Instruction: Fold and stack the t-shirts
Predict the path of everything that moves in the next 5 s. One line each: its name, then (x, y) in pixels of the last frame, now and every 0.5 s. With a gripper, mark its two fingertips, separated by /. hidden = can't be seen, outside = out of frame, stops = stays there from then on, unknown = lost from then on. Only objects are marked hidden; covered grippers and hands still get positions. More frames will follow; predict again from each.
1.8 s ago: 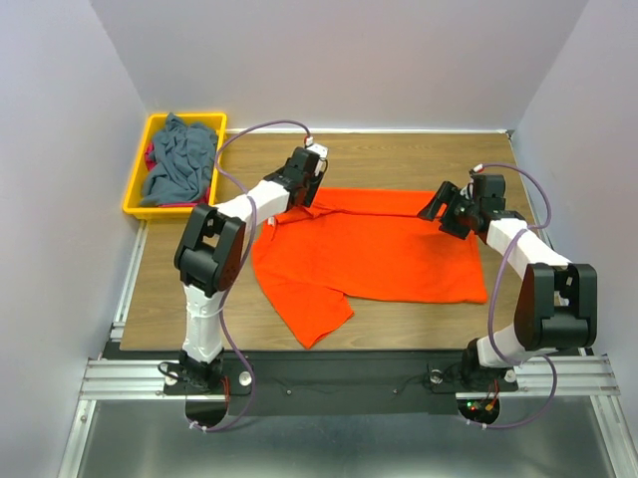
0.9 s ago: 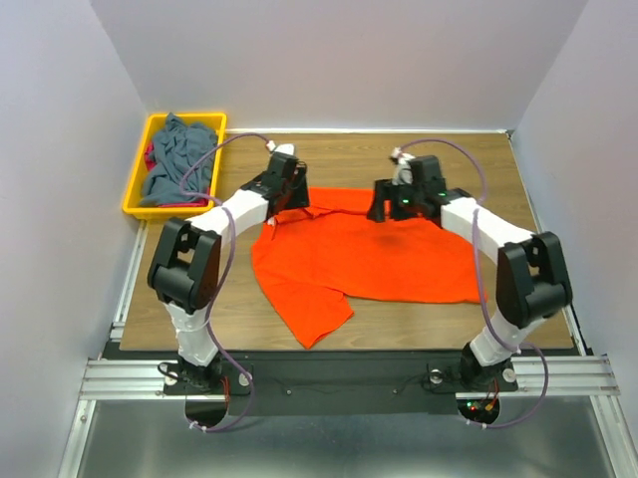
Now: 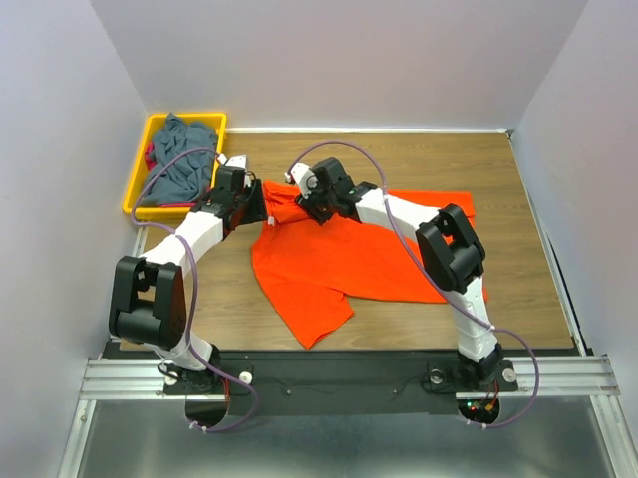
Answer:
robot's left gripper: (244, 215)/(264, 212) (243, 215)/(264, 212) (243, 215)/(263, 212) (243, 215)/(263, 212) (244, 215)/(265, 212) (248, 217)/(268, 214) (265, 203)/(286, 200) (278, 203)/(296, 202) (279, 212)/(295, 212) (287, 213)/(292, 213) (290, 213)/(290, 213)
robot's right gripper: (309, 216)/(314, 209) (312, 219)/(317, 211) (314, 213)/(314, 213) (319, 214)/(319, 214) (327, 225)/(327, 225) (326, 235)/(332, 225) (332, 224)/(352, 207) (351, 234)/(372, 220) (354, 240)/(376, 226) stops

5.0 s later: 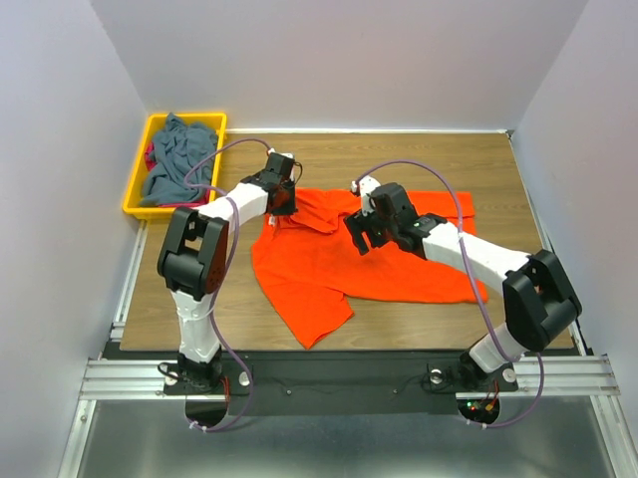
orange t-shirt: (359, 253) (359, 253) (359, 253) (359, 253) (359, 252) (361, 241) (363, 230) stops
robot's left gripper: (290, 213)/(290, 213) (293, 217)/(293, 217) (296, 245)/(298, 245) (277, 210)/(293, 207) (278, 199)/(282, 198) (265, 191)/(269, 189) (269, 175)/(282, 171) (238, 213)/(266, 203) (247, 251)/(268, 244) (261, 257)/(277, 253) (266, 258)/(277, 256)
robot's right gripper: (356, 240)/(377, 226) (356, 239)/(378, 224) (360, 235)/(384, 222) (426, 198)/(448, 202) (453, 205)/(460, 208) (461, 196)/(466, 201) (457, 184)/(468, 192) (472, 205)/(494, 222) (478, 258)/(496, 273) (477, 261)/(492, 275) (476, 264)/(490, 278)

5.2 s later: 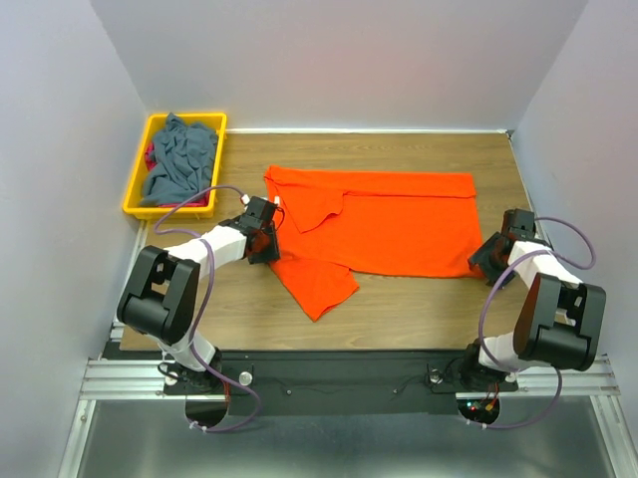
orange t-shirt: (363, 230) (368, 233) (367, 233) (370, 221) (370, 217) stops
robot's left gripper: (266, 260)/(275, 258) (272, 260)/(272, 260) (270, 258)/(270, 258) (272, 235)/(272, 235) (273, 225)/(273, 225) (270, 223)/(270, 223) (271, 224)/(271, 224) (268, 222)/(274, 221) (261, 225)/(289, 221) (278, 268)/(300, 266) (284, 279)/(304, 279)
robot's right gripper: (474, 269)/(489, 282) (483, 277)/(483, 277) (484, 272)/(484, 272) (493, 252)/(493, 252) (494, 241)/(494, 241) (489, 236)/(489, 236) (488, 237)/(488, 237) (484, 234)/(488, 237) (437, 208)/(456, 218) (361, 250)/(369, 252) (342, 264)/(350, 265)

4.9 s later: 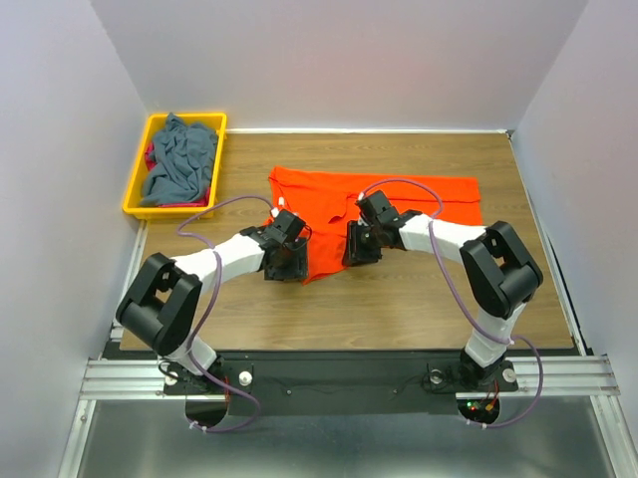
robot's left gripper: (284, 279)/(304, 278) (287, 279)/(306, 278) (295, 277)/(309, 277) (305, 278)/(305, 278) (305, 272)/(305, 272) (301, 213)/(301, 213) (310, 180)/(310, 180) (314, 179)/(314, 179) (305, 159)/(328, 164) (280, 185)/(295, 184) (267, 223)/(278, 221)
robot's right gripper: (342, 263)/(350, 264) (347, 260)/(355, 261) (346, 261)/(351, 261) (349, 263)/(349, 263) (342, 248)/(342, 248) (343, 212)/(343, 212) (347, 202)/(347, 202) (347, 205)/(349, 206) (346, 202)/(360, 203) (331, 198)/(341, 197) (343, 203)/(352, 202)

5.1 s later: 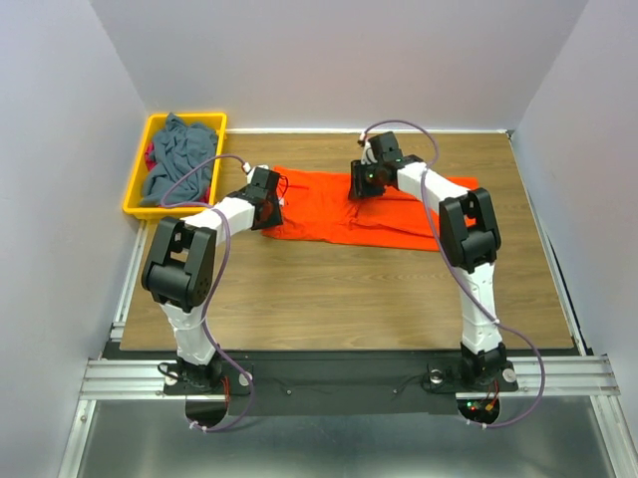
robot's left gripper: (265, 225)/(276, 223) (262, 228)/(273, 226) (231, 216)/(263, 211) (221, 226)/(253, 220) (221, 226)/(253, 220) (221, 226)/(254, 221) (232, 225)/(263, 222) (232, 224)/(263, 220) (232, 224)/(263, 220) (236, 227)/(267, 224) (271, 219)/(282, 217)
robot's right gripper: (347, 199)/(356, 198) (354, 197)/(363, 196) (414, 226)/(428, 227) (420, 238)/(444, 243) (423, 233)/(447, 238) (428, 217)/(452, 223) (447, 210)/(469, 218) (458, 231)/(469, 237) (464, 224)/(472, 229) (468, 215)/(475, 221) (474, 238)/(476, 241)

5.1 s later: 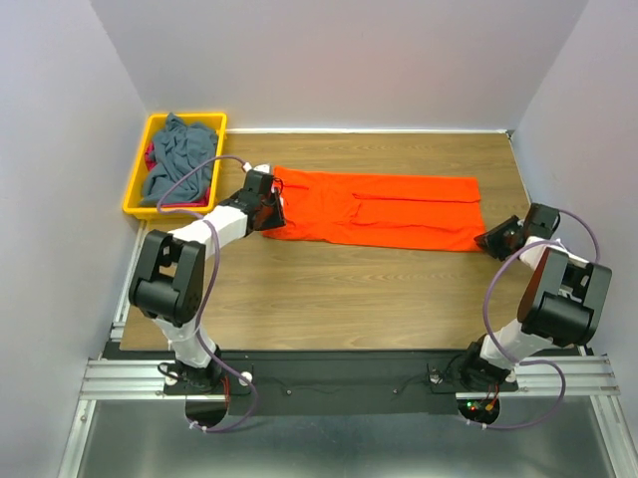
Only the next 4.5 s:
orange t-shirt: (375, 210) (370, 211) (362, 213) (359, 214) (359, 214) (355, 217) (344, 229) (331, 244) stops
robot's left gripper: (274, 223)/(283, 222) (265, 230)/(270, 228) (252, 231)/(271, 225) (256, 202)/(282, 196) (277, 200)/(301, 196) (277, 194)/(300, 190) (276, 178)/(299, 176) (283, 167)/(307, 170) (276, 144)/(303, 146) (262, 155)/(285, 153)
robot's right gripper: (475, 238)/(477, 240) (484, 248)/(484, 249) (482, 237)/(483, 238) (440, 232)/(447, 236) (436, 249)/(446, 254) (422, 257)/(434, 261) (366, 304)/(381, 304) (321, 328)/(336, 324) (319, 293)/(336, 284) (378, 256)/(393, 253)

